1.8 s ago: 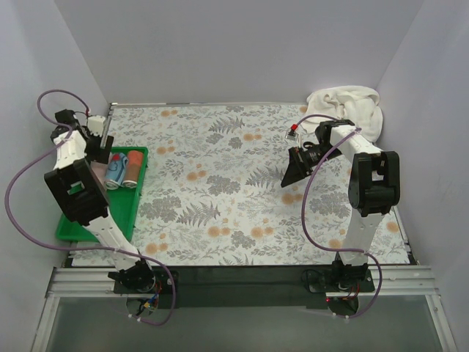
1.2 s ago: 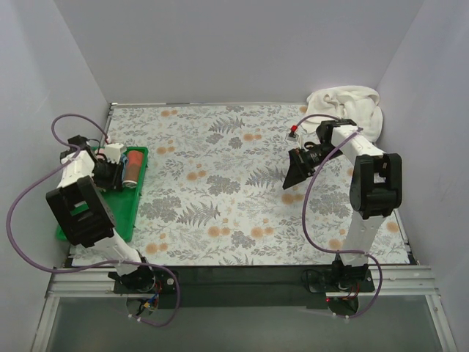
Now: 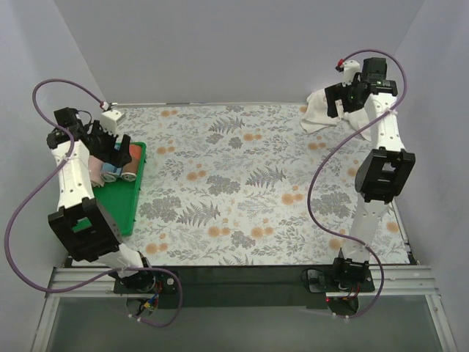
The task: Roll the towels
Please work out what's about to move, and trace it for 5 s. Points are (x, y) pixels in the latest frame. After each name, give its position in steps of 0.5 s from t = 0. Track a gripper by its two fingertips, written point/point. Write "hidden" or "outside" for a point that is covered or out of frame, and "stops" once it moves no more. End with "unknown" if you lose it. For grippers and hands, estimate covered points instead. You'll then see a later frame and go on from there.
large white towel: (344, 112) (344, 112) (346, 111) (314, 140) (281, 169) (268, 180) (268, 180) (269, 179) (265, 174) (266, 173) (271, 175)
robot's left gripper: (121, 158)/(137, 153) (132, 161)/(146, 155) (135, 163)/(148, 156) (136, 154)/(149, 148) (170, 158)/(181, 153) (200, 195)/(211, 193) (212, 197)/(222, 194) (222, 196)/(222, 195) (216, 183)/(216, 183) (199, 156)/(200, 156) (199, 164)/(203, 163)
robot's right gripper: (329, 112)/(350, 105) (318, 123)/(336, 115) (309, 118)/(312, 115) (305, 133)/(305, 133) (225, 178)/(230, 174) (294, 162)/(299, 158) (307, 184)/(312, 181) (310, 180)/(314, 177) (305, 170)/(309, 168) (317, 186)/(319, 183) (327, 192)/(329, 189)

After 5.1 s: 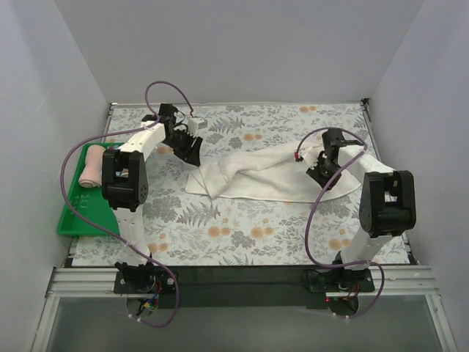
large white towel: (272, 174) (272, 174) (272, 175) (263, 176) (253, 186) (248, 202) (251, 203) (255, 200) (255, 201) (251, 204) (251, 204)
robot's left gripper: (199, 164)/(205, 163) (204, 167)/(211, 165) (209, 166)/(210, 165) (199, 130)/(200, 130) (196, 135)/(197, 135) (198, 139)/(206, 139) (217, 182)/(224, 183) (212, 186)/(218, 186) (201, 186)/(201, 186) (193, 175)/(202, 174) (221, 160)/(235, 163)
robot's right gripper: (323, 189)/(326, 185) (283, 182)/(285, 178) (275, 192)/(277, 189) (275, 202)/(276, 199) (254, 240)/(253, 237) (272, 176)/(275, 171) (299, 173)/(305, 169) (305, 181)/(305, 181) (346, 211)/(346, 211) (344, 203)/(344, 203) (341, 191)/(341, 191)

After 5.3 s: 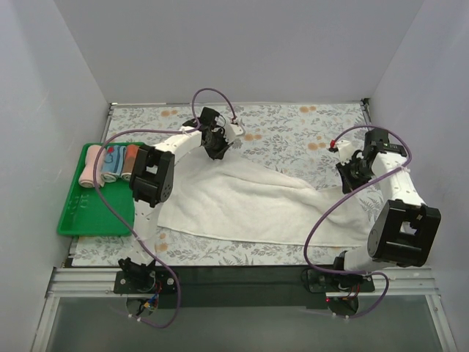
large white towel: (251, 203) (236, 206) (226, 208) (237, 206) (247, 200) (254, 187) (254, 186) (256, 171) (256, 167) stops
robot's left gripper: (225, 161)/(225, 161) (194, 167)/(194, 167) (191, 168)/(196, 169) (190, 169)/(197, 170) (188, 161)/(197, 161) (186, 151)/(193, 150) (183, 164)/(185, 163) (190, 135)/(195, 134) (181, 143)/(191, 141) (180, 173)/(190, 171) (175, 185)/(186, 183)
robot's right gripper: (344, 190)/(344, 190) (342, 235)/(345, 233) (327, 189)/(334, 183) (309, 197)/(310, 196) (345, 128)/(345, 128) (340, 140)/(356, 134) (321, 159)/(326, 156) (329, 156)/(342, 152) (340, 168)/(347, 165) (343, 192)/(347, 190) (348, 204)/(352, 202)

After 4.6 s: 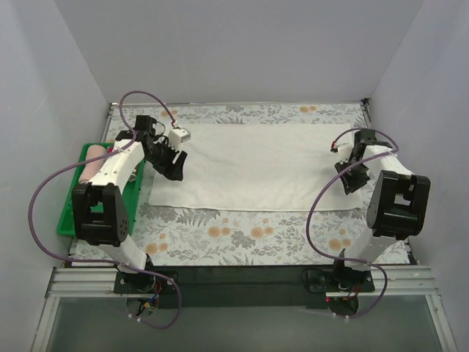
large white towel: (256, 167) (256, 167) (256, 167) (258, 168) (268, 175) (276, 180) (283, 184) (282, 184) (265, 186) stops
robot's left gripper: (178, 177)/(189, 175) (174, 183)/(183, 182) (168, 192)/(171, 191) (163, 201)/(166, 200) (165, 210)/(167, 209) (164, 210)/(167, 210) (192, 201)/(196, 201) (192, 207)/(196, 207) (173, 207)/(176, 206) (164, 174)/(176, 173) (172, 141)/(183, 139)
robot's right gripper: (346, 192)/(350, 191) (349, 204)/(352, 203) (350, 204)/(352, 203) (359, 208)/(362, 207) (364, 211)/(367, 210) (386, 227)/(390, 226) (386, 230)/(390, 228) (385, 229)/(389, 227) (367, 229)/(371, 227) (358, 197)/(369, 191) (361, 142)/(366, 140)

